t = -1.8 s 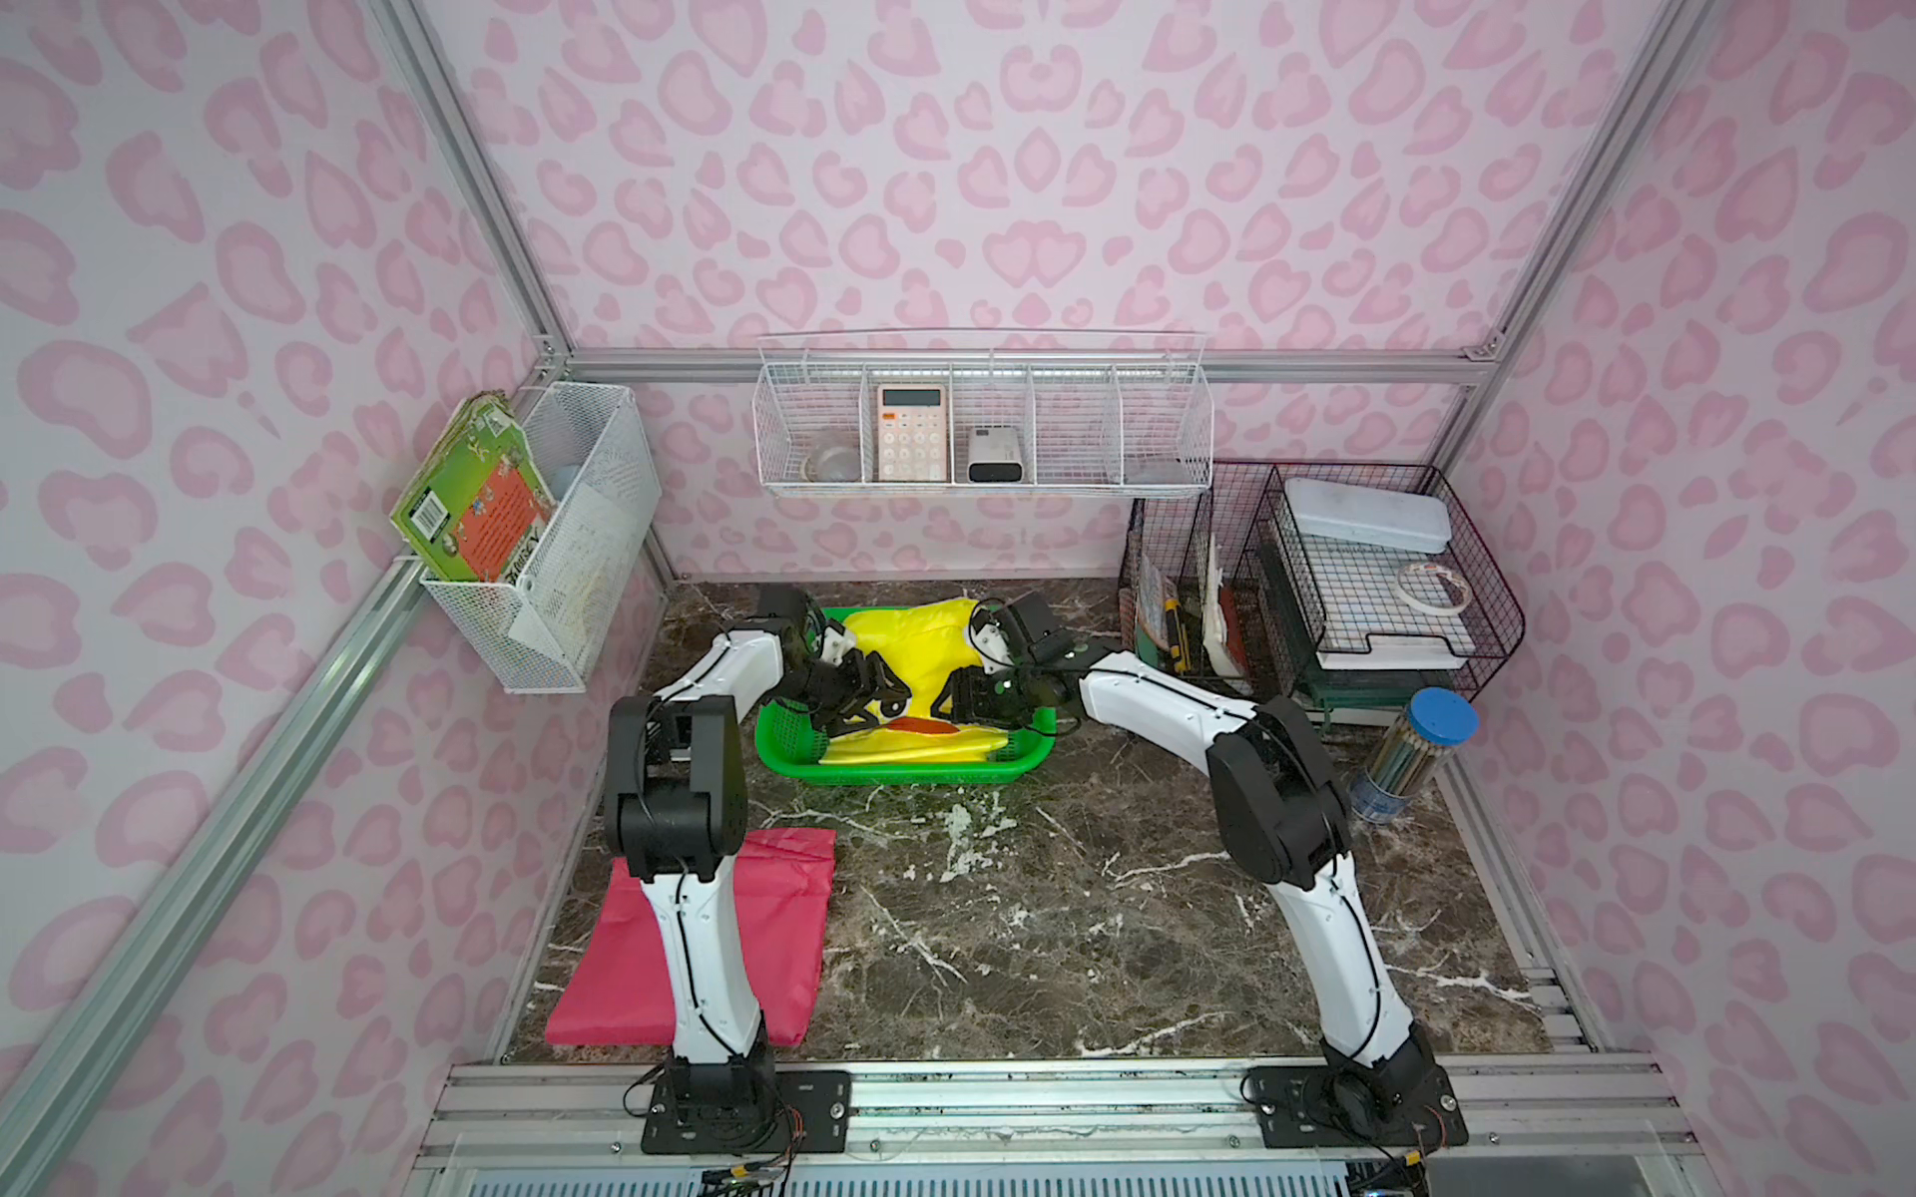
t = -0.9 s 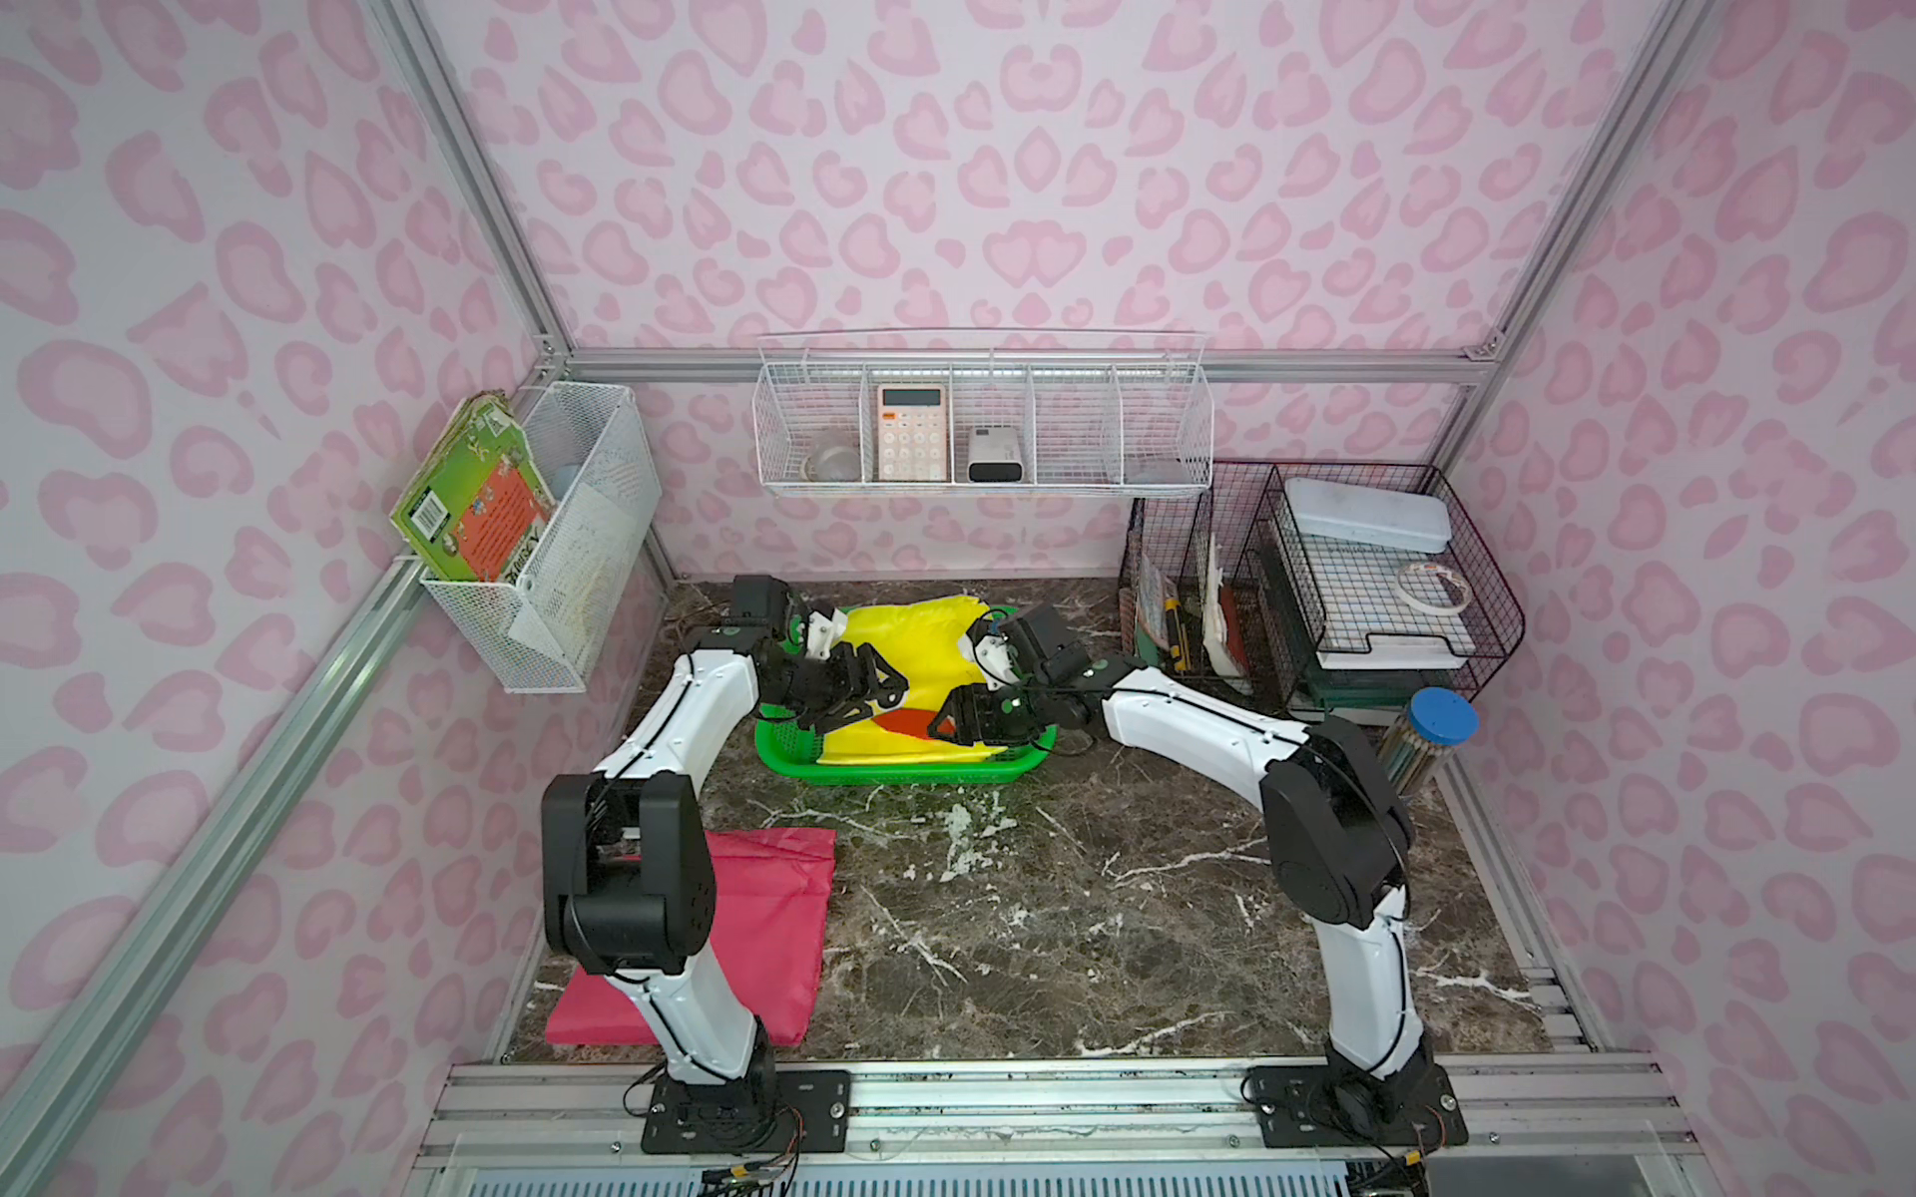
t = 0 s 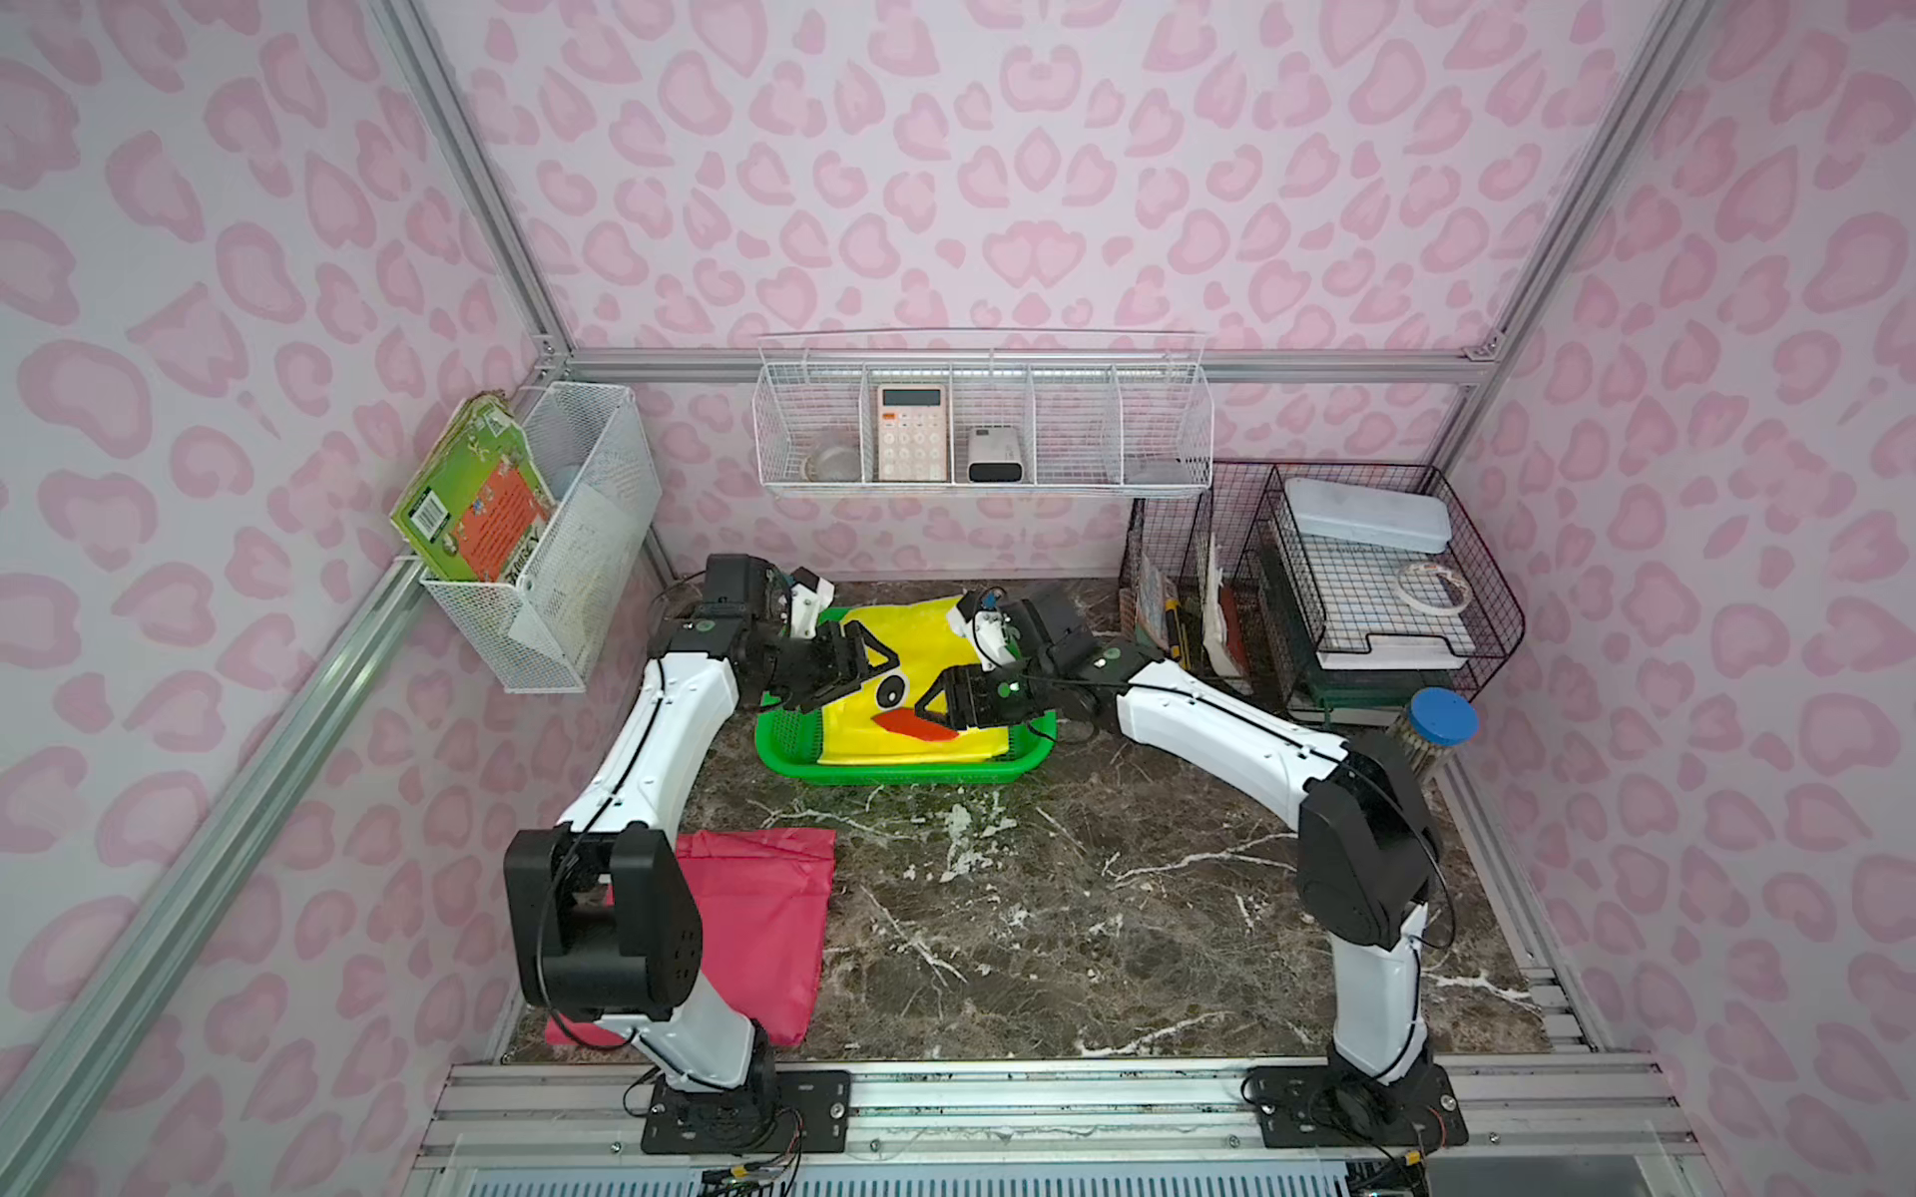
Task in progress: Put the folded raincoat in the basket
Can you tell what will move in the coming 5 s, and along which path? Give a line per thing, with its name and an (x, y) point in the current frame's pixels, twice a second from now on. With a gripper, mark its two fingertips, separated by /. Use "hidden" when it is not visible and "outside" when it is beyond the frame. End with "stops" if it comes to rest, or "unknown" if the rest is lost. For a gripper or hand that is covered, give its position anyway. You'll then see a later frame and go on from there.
pink folded raincoat: (707, 937) (707, 937) (707, 937) (714, 937) (765, 931) (877, 914) (953, 899) (994, 889) stops
robot's left gripper: (860, 683)/(898, 661) (798, 733)/(857, 709) (750, 764)/(826, 735) (749, 768)/(826, 738) (765, 773)/(839, 744) (794, 794)/(863, 765) (840, 858)/(905, 834) (855, 879)/(921, 856) (863, 907)/(927, 876) (900, 908)/(923, 893) (918, 904)/(921, 903)
robot's right gripper: (916, 711)/(950, 708) (855, 855)/(890, 834) (809, 910)/(848, 885) (796, 913)/(823, 899) (859, 903)/(860, 902) (980, 891)/(982, 891) (1098, 877)/(1119, 874) (1105, 879)/(1139, 881) (1088, 905)/(1123, 909) (1089, 906)/(1097, 907) (1096, 910)/(1098, 910)

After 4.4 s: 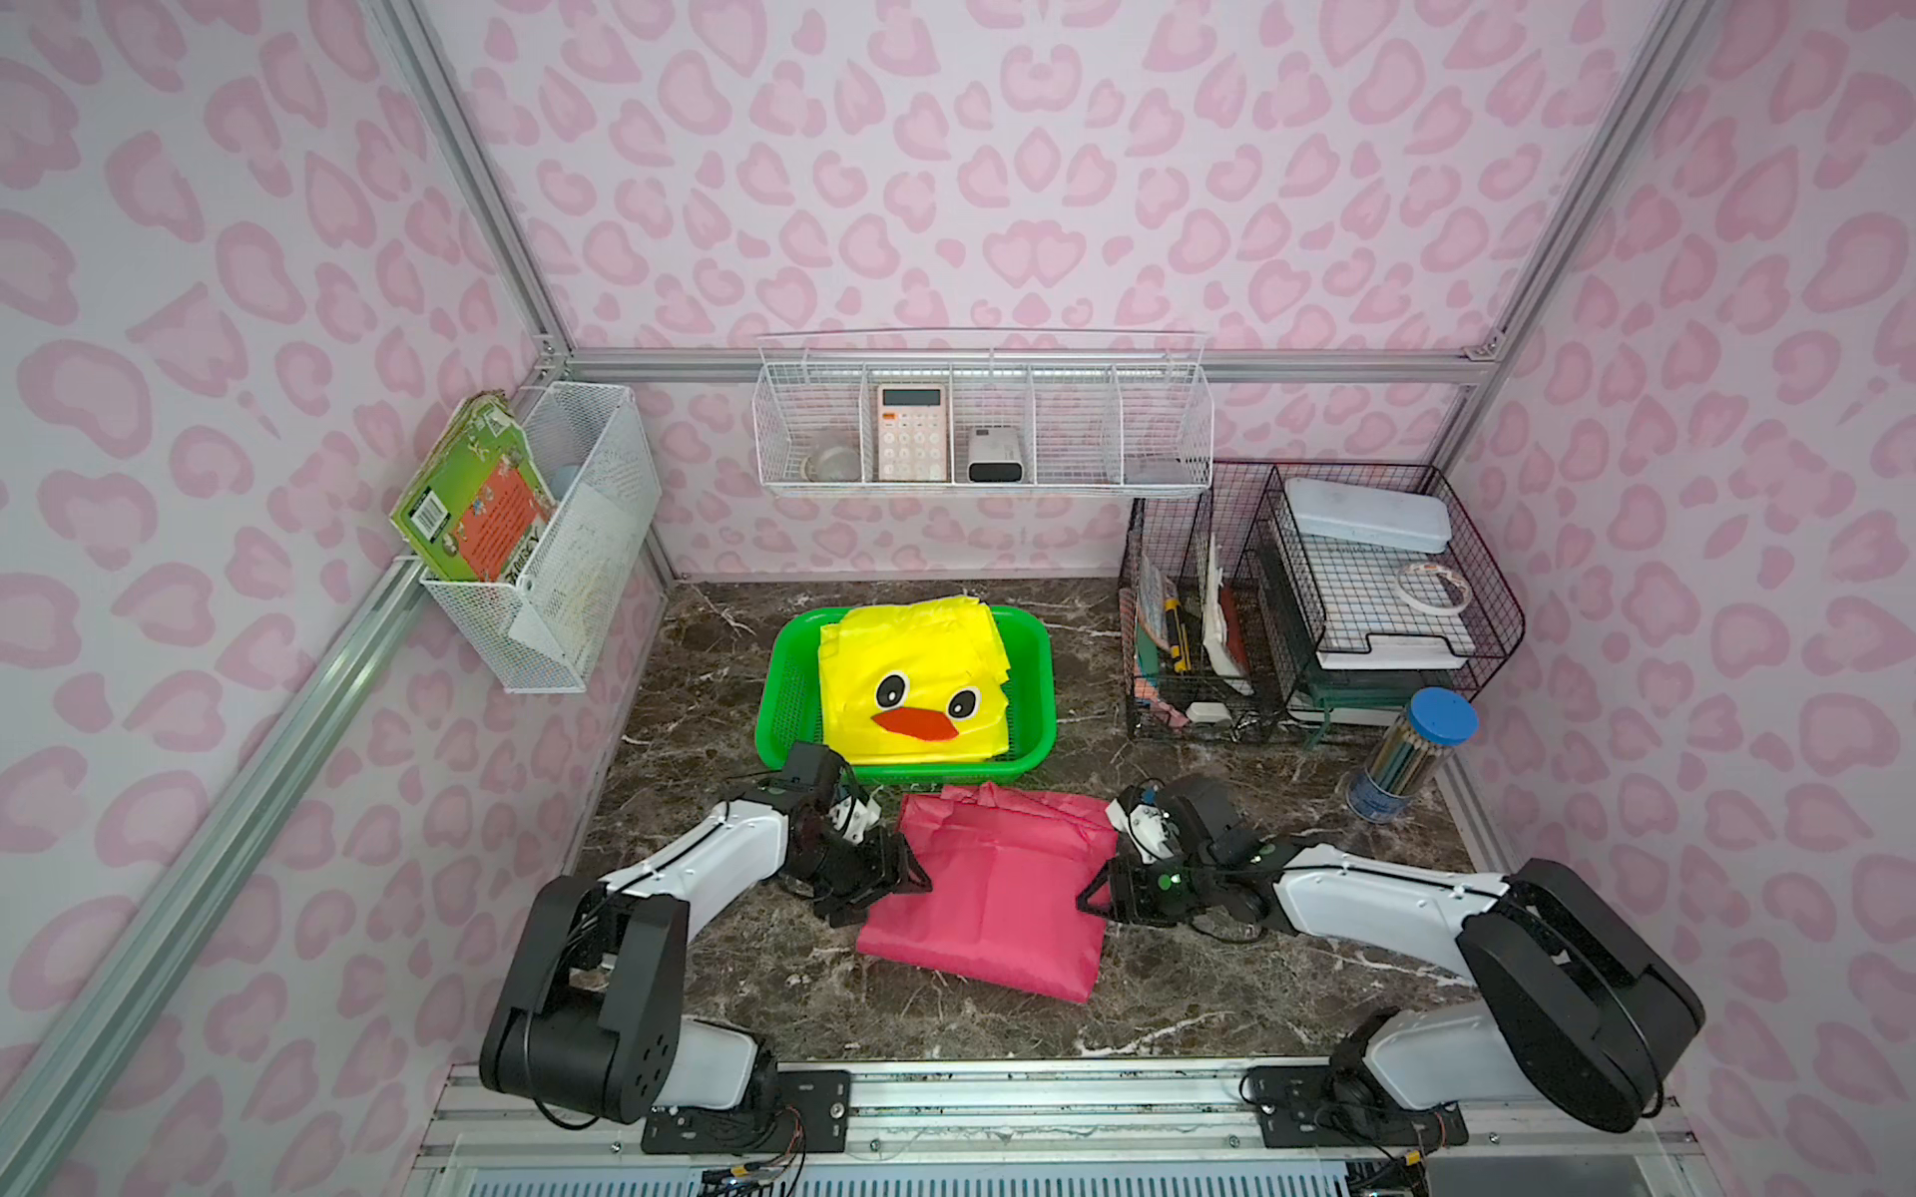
pink folded raincoat: (994, 889) (998, 898) (1005, 865) (999, 757) (951, 661) (914, 658) (907, 679) stops
robot's left gripper: (888, 913)/(930, 888) (917, 899)/(920, 898) (908, 893)/(911, 892) (900, 794)/(902, 792) (857, 700)/(860, 699) (834, 711)/(836, 710) (809, 718)/(845, 691) (824, 680)/(875, 641) (868, 746)/(913, 705) (866, 662)/(910, 623) (905, 675)/(941, 632)
robot's right gripper: (1079, 904)/(1103, 907) (1093, 908)/(1094, 909) (1118, 897)/(1119, 897) (1116, 762)/(1117, 762) (1048, 649)/(1049, 649) (1005, 662)/(1006, 662) (1001, 658)/(1028, 665) (967, 640)/(996, 642) (952, 724)/(979, 726) (939, 666)/(966, 667) (928, 721)/(953, 724)

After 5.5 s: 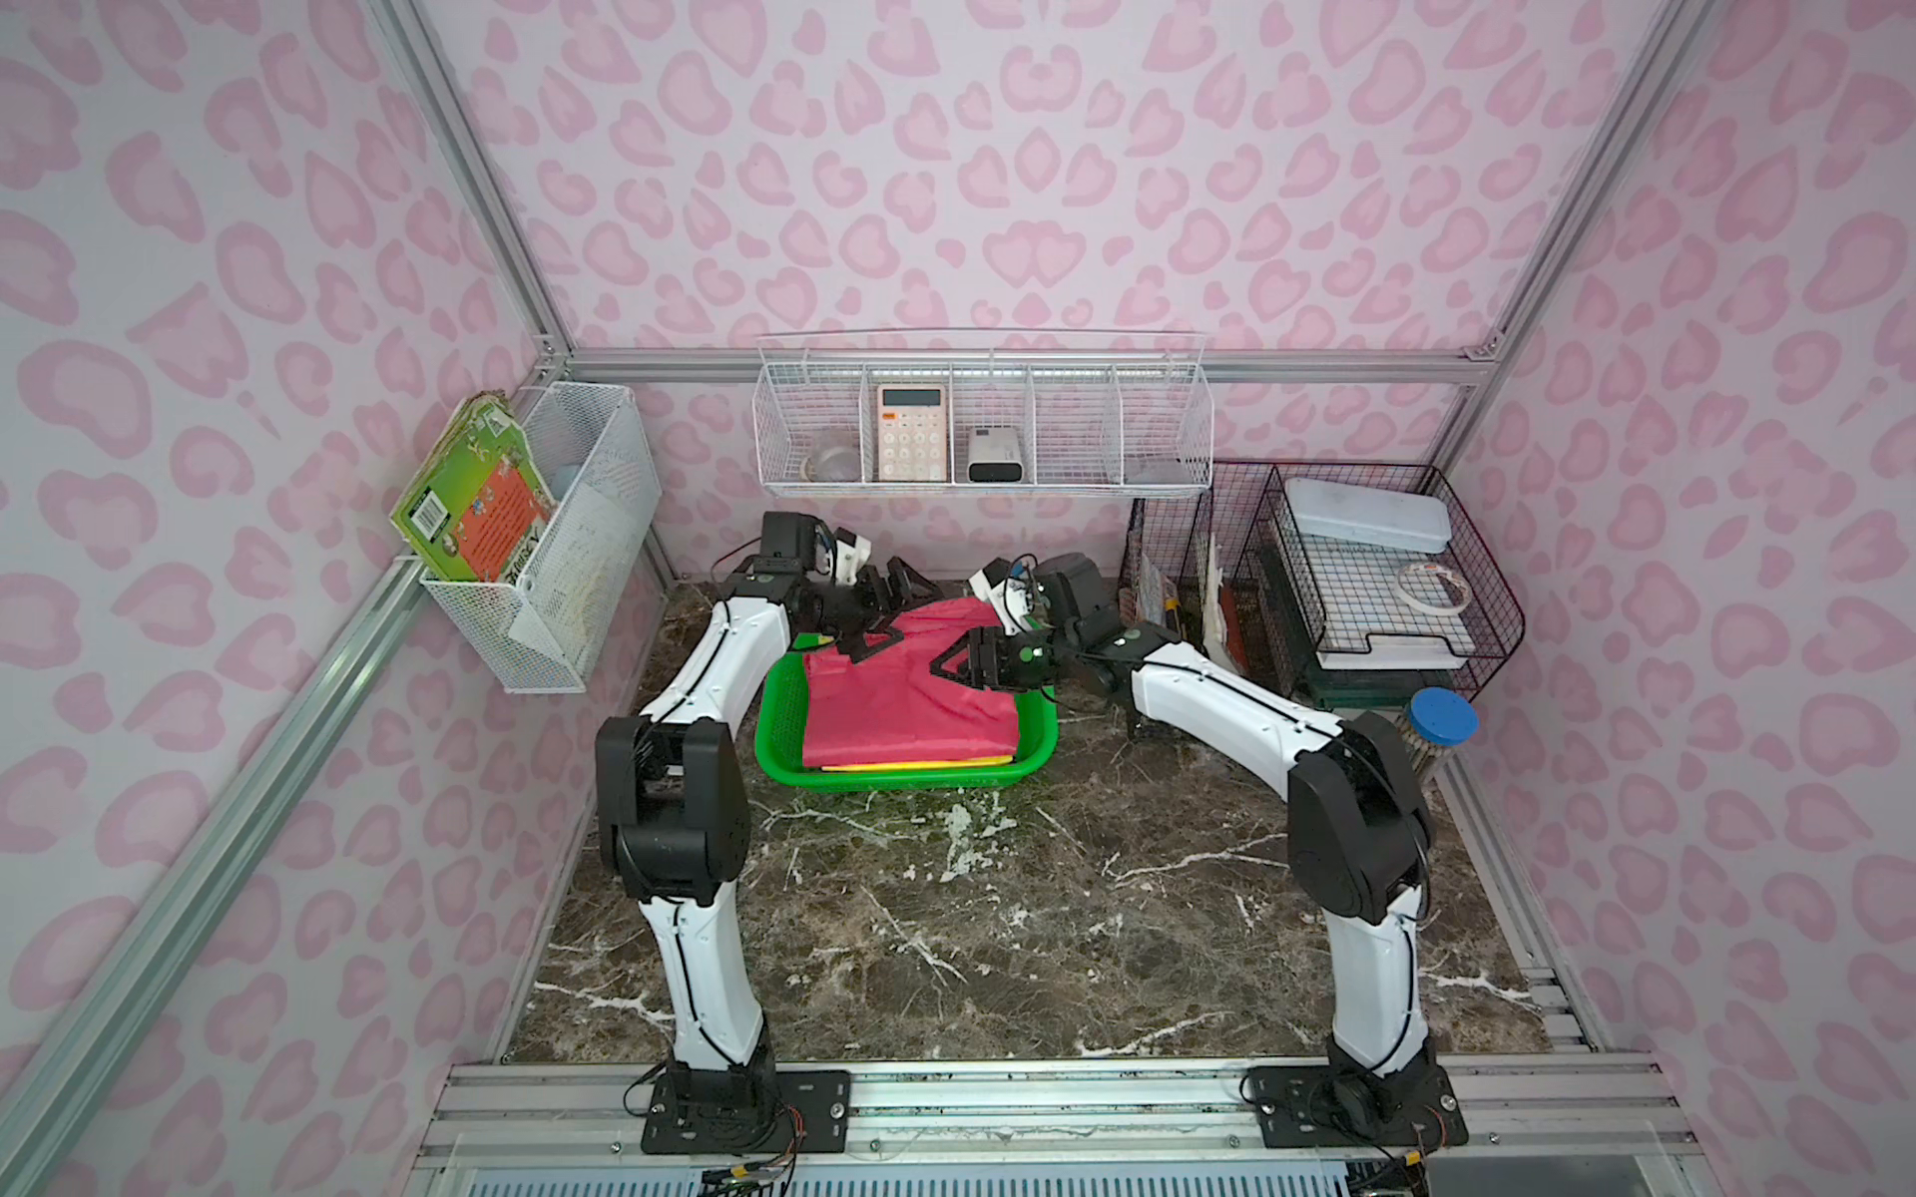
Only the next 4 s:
robot's left gripper: (902, 634)/(940, 593) (872, 637)/(920, 608) (793, 742)/(865, 731) (745, 741)/(828, 743) (723, 747)/(808, 744) (728, 759)/(806, 753) (768, 716)/(842, 721) stops
robot's right gripper: (933, 666)/(958, 669) (1015, 650)/(1047, 648) (1162, 700)/(1225, 701) (1270, 701)/(1348, 720) (1299, 742)/(1380, 766) (1302, 748)/(1382, 773) (1311, 741)/(1393, 765) (1285, 724)/(1364, 732) (1277, 725)/(1357, 731)

